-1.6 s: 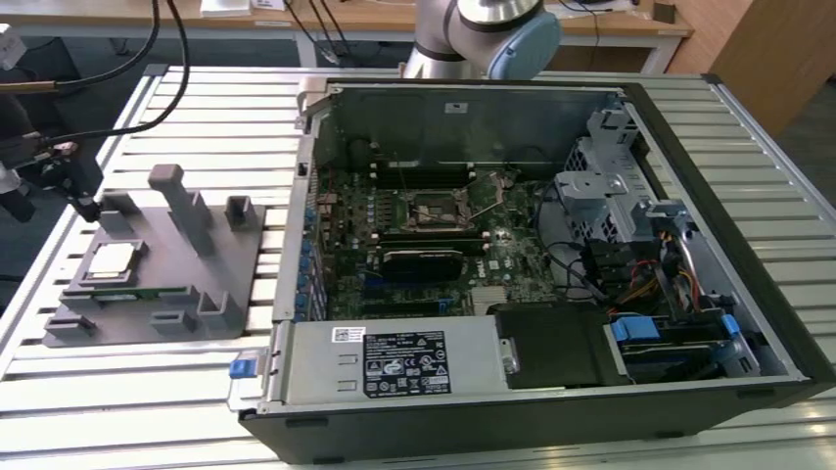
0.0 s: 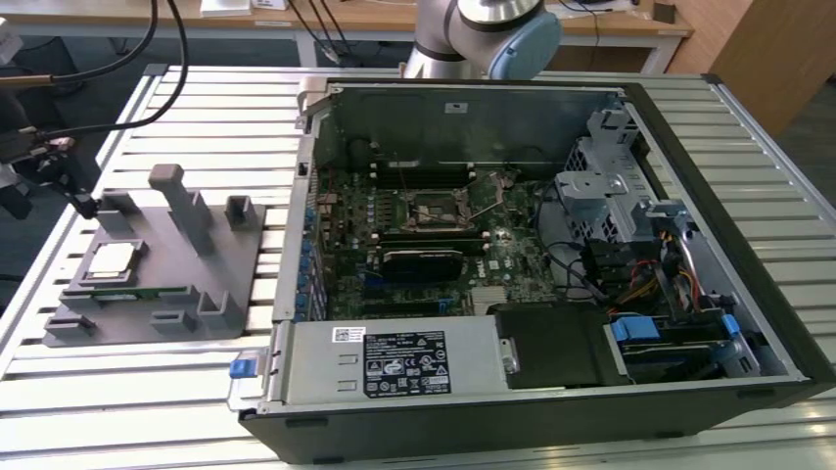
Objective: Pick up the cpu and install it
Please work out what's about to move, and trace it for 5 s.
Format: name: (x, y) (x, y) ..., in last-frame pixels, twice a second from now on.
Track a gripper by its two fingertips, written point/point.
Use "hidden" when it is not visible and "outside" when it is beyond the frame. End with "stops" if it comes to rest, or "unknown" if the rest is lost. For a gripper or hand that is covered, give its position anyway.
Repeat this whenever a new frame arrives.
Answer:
gripper: (94, 225)/(36, 226) (93, 224)/(35, 226) (94, 224)/(35, 226) (95, 224)/(36, 228) (98, 227)/(39, 230) (101, 228)/(43, 232) (104, 231)/(46, 234) (106, 233)/(48, 237) (107, 234)/(50, 238) stops

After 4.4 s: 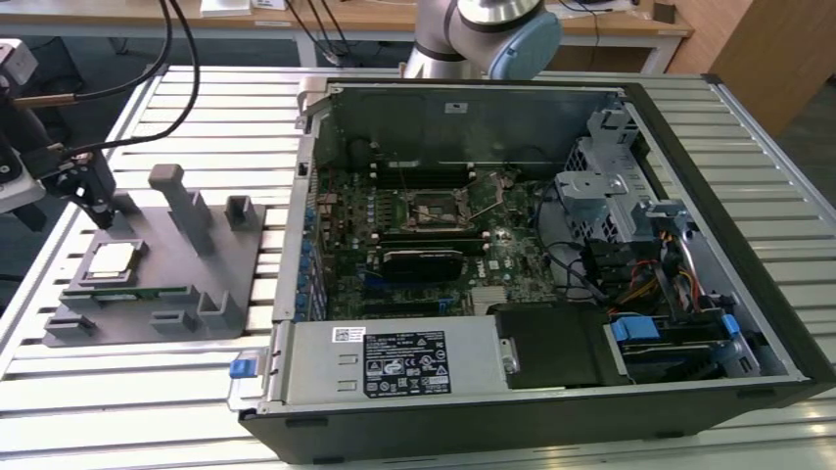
gripper: (108, 235)/(51, 239) (110, 237)/(53, 241) (112, 239)/(55, 243) (112, 240)/(56, 244) (113, 240)/(57, 244) (117, 242)/(61, 246) (118, 244)/(63, 248) (121, 246)/(67, 250) (123, 247)/(69, 251) stops

